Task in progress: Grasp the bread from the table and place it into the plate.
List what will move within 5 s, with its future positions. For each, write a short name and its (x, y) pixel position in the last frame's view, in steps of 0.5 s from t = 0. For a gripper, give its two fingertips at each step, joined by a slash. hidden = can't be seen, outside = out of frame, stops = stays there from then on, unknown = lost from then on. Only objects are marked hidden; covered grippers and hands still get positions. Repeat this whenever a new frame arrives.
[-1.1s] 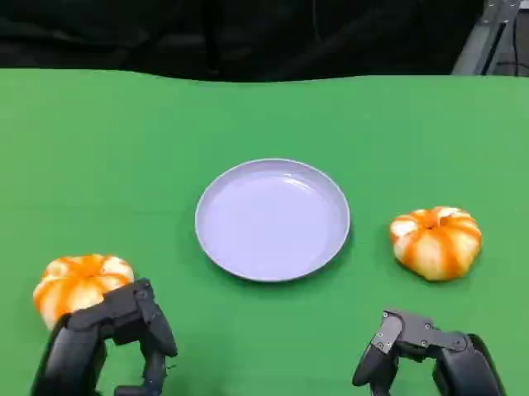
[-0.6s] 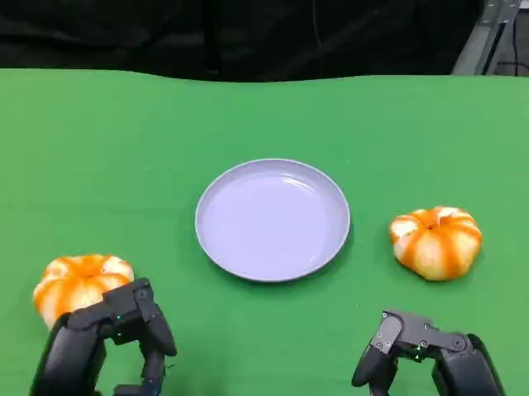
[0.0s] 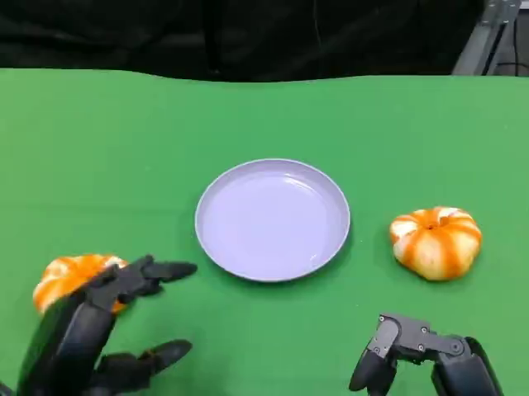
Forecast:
orange striped bread bun: (83, 291) (83, 291) (84, 291) (93, 282) (130, 258) (195, 234) (259, 210) (277, 215) stops
left gripper: (189, 344)/(195, 268) (131, 323)/(143, 223) (99, 318)/(111, 254) (103, 305)/(114, 257) (141, 282)/(154, 238) (194, 258)/(224, 213) (247, 234)/(294, 188) (255, 236)/(302, 172) (254, 242)/(290, 167) (210, 260)/(239, 213) (141, 308)/(186, 305)
right gripper: (375, 384)/(352, 388) (374, 384)/(351, 386) (375, 385)/(351, 388) (376, 386)/(353, 389) (374, 388)/(350, 390) (370, 391)/(346, 393) (367, 394)/(341, 394) (365, 394)/(340, 394) (363, 394)/(338, 394) (365, 394)/(340, 394) (367, 394)/(343, 394)

